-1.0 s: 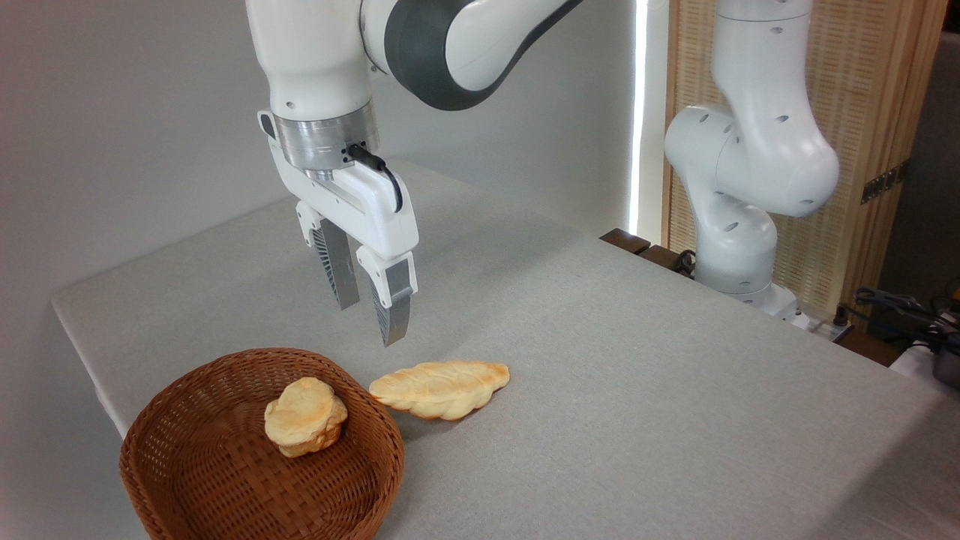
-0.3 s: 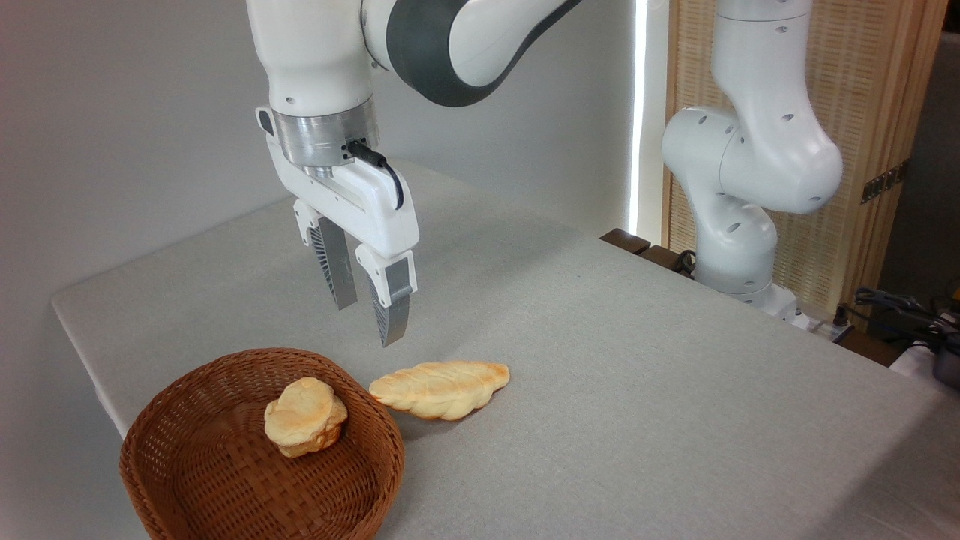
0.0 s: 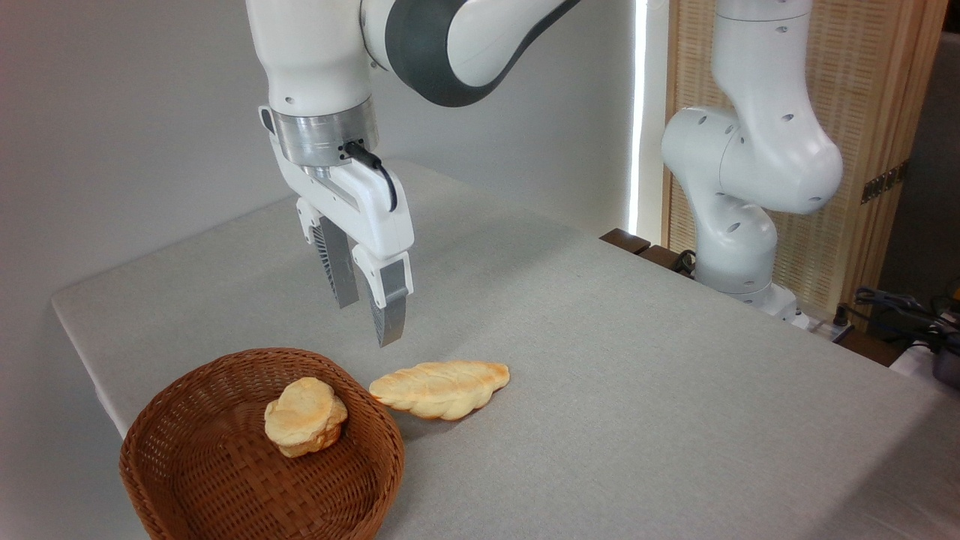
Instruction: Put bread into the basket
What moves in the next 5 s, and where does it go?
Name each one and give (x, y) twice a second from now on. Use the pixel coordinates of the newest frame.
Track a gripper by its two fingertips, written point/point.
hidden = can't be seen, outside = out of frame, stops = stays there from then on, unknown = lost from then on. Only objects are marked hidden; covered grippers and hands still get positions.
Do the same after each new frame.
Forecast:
long braided bread: (441, 388) (441, 388) (441, 388) (441, 388) (441, 388) (441, 388) (441, 381) (407, 371) (319, 365) (271, 412) (268, 476)
robot gripper: (348, 305)/(390, 343) (375, 327)/(405, 370) (408, 345)/(438, 393) (409, 354)/(437, 402) (409, 363)/(437, 410) (408, 370)/(432, 415) (416, 373)/(431, 399) (383, 362)/(399, 387) (296, 353)/(313, 379) (239, 360)/(263, 407) (224, 362)/(258, 423)

